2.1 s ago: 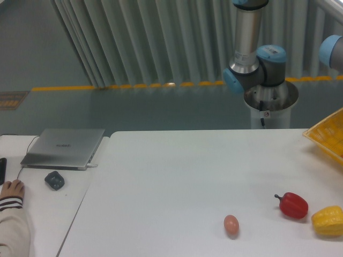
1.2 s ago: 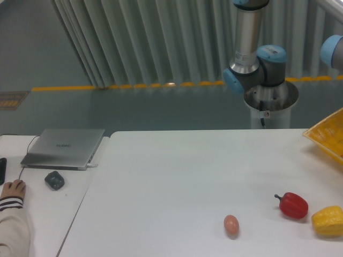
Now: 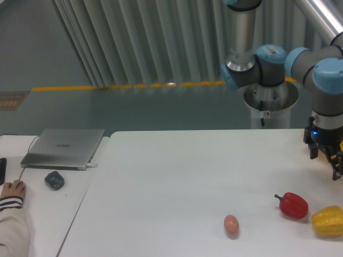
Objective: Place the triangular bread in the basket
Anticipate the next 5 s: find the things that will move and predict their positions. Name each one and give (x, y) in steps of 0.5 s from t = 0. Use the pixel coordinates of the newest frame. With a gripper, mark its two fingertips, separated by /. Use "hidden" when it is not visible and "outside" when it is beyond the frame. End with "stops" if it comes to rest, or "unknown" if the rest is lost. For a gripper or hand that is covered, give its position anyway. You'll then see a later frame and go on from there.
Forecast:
gripper: (336, 179)/(314, 160) outside outside outside outside outside outside/(339, 153) outside/(339, 149) outside outside/(340, 138) outside/(340, 136)

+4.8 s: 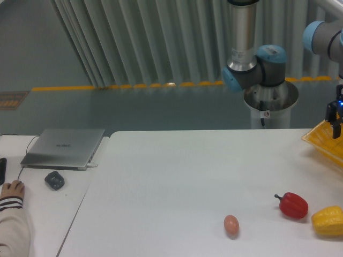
triangular bread: hidden hidden hidden (340, 212) (338, 211) (337, 208) (338, 196) hidden hidden hidden hidden
yellow bell pepper: (329, 221) (325, 220) (322, 219) (319, 218) stops
gripper: outside/(341, 136) outside/(337, 142) outside outside outside outside outside outside outside outside outside

